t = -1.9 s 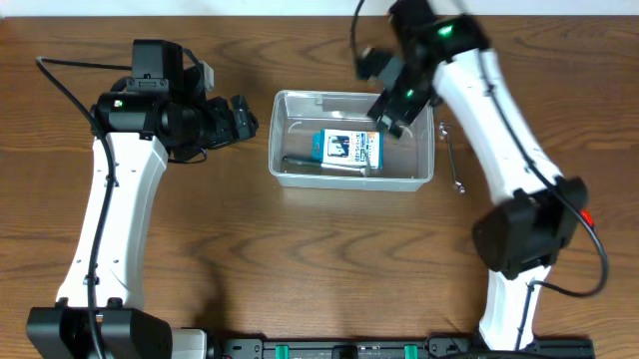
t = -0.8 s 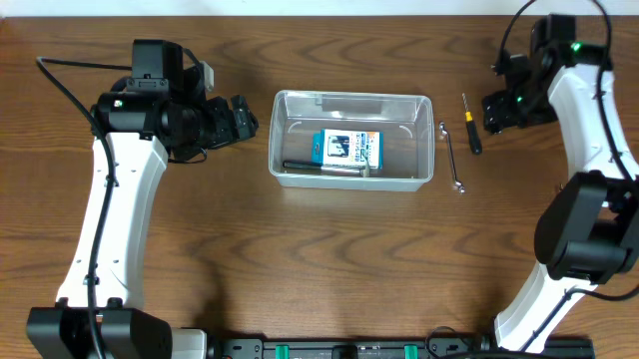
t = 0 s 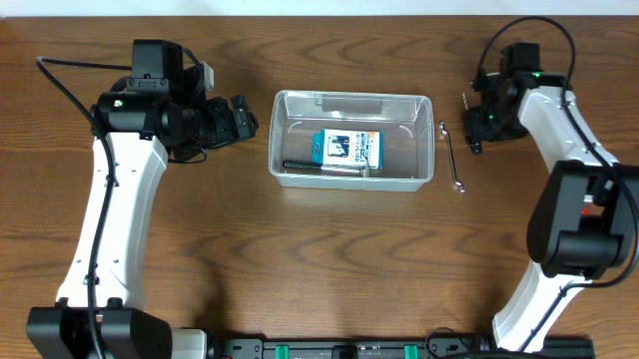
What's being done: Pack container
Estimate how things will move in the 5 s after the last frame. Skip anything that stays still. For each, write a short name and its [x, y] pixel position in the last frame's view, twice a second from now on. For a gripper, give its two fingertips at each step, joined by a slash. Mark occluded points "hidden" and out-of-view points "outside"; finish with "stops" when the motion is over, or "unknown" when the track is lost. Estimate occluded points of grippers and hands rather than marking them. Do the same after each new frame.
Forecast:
black and yellow screwdriver: [471, 126] [471, 126] [471, 126] [472, 125] [475, 94] [460, 24] [405, 78] [362, 124] [362, 140] [359, 149] [359, 150]
robot's right gripper: [465, 136]/[494, 132] [461, 140]/[485, 138] [466, 142]/[483, 141] [471, 147]/[481, 146] [477, 136]/[486, 135] [452, 54]/[462, 50] [394, 105]/[398, 96] [390, 145]/[393, 137] [384, 142]/[386, 135] [366, 161]/[380, 123] [390, 102]/[432, 78]

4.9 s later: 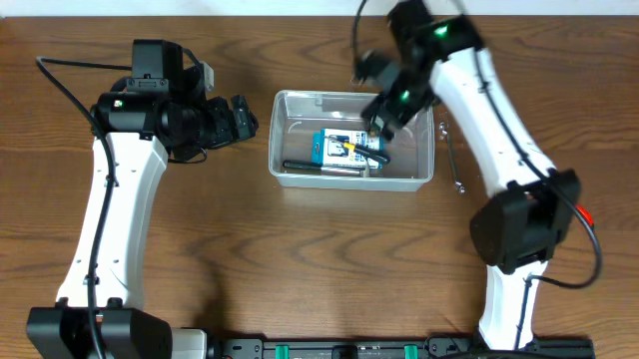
small silver wrench: [451, 157] [451, 157] [451, 157] [451, 157] [451, 157] [451, 157] [451, 157] [451, 157] [452, 157] [453, 157] [473, 109]
robot's right gripper: [374, 124]/[408, 95] [453, 84]/[507, 74] [464, 114]/[515, 111] [450, 158]/[495, 156] [447, 171]/[489, 170] [451, 163]/[483, 162] [441, 153]/[472, 151] [439, 154]/[467, 152] [442, 162]/[462, 160] [452, 161]/[452, 161] [470, 117]/[471, 117]

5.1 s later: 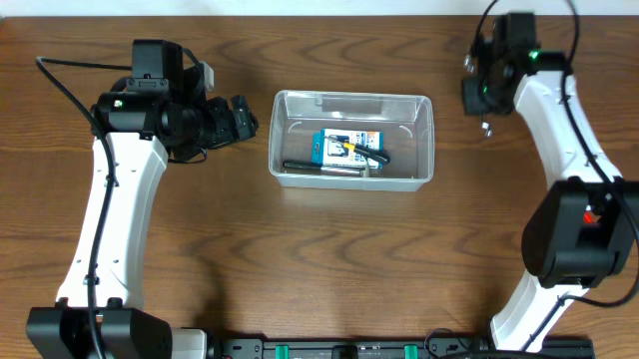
small silver wrench: [478, 97] [421, 101] [371, 110] [353, 130] [344, 137] [346, 125] stops
robot's right gripper: [477, 98]/[477, 98] [422, 98]/[423, 98] [384, 113]/[384, 113] [360, 136]/[360, 135] [352, 149]/[358, 123] [386, 125]/[412, 93] [527, 124]/[581, 121] [543, 177]/[595, 192] [529, 192]/[575, 207] [531, 199]/[575, 215] [525, 204]/[569, 222]

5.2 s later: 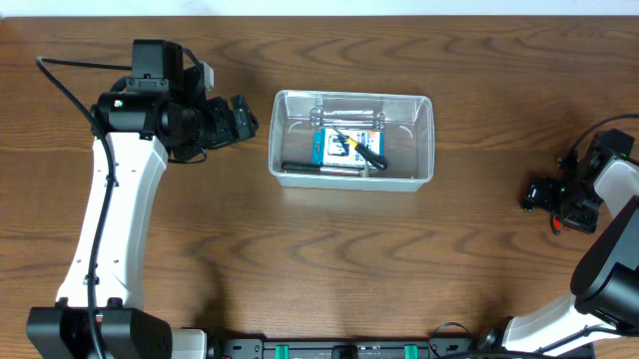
red-handled pliers: [570, 209] [563, 207] [560, 209] [552, 106] [431, 79] [362, 101] [365, 140] [371, 155] stops
robot's right gripper: [525, 206]/[566, 223] [543, 210]/[550, 213] [541, 213]/[544, 215] [542, 104]/[545, 105] [399, 90]/[401, 88] [357, 114]/[359, 112] [366, 151]/[368, 149] [353, 137]/[378, 115] [477, 22]/[542, 17] [485, 20]/[552, 17] [485, 21]/[552, 18]

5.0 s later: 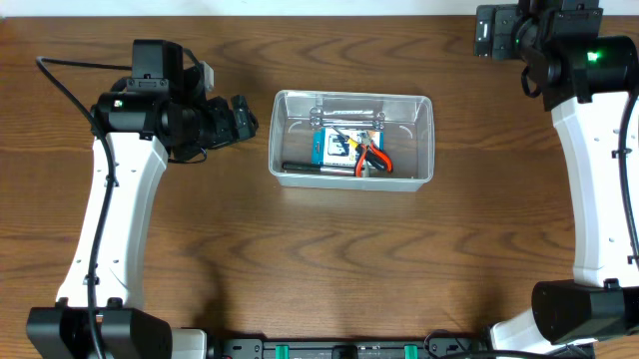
robot's left gripper: [210, 139]/[255, 123] [210, 138]/[255, 123] [210, 139]/[255, 123] [210, 139]/[255, 123] [210, 139]/[255, 123] [210, 139]/[255, 123] [210, 139]/[255, 123] [210, 139]/[255, 123] [210, 139]/[255, 123] [207, 136]/[253, 121] [81, 182]/[156, 167]
robot's right gripper: [485, 21]/[552, 18] [518, 44]/[604, 39] outside [567, 221]/outside [487, 188]/[542, 195] [465, 196]/[521, 194] [459, 200]/[514, 196] stops

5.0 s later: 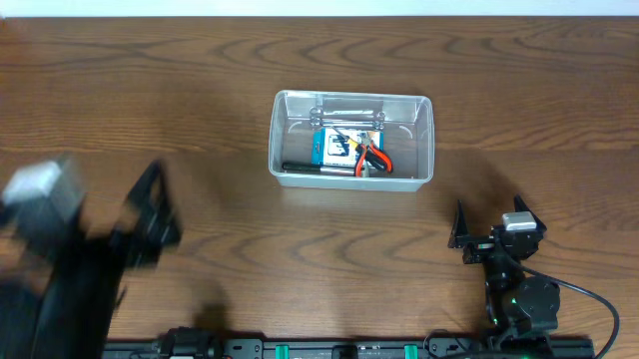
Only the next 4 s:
robot's left gripper: [81, 182]/[156, 167] [52, 276]/[124, 248] [126, 215]/[179, 195] [145, 212]/[195, 196] [151, 213]/[200, 198] [183, 202]/[235, 206] [190, 200]/[243, 210] stops

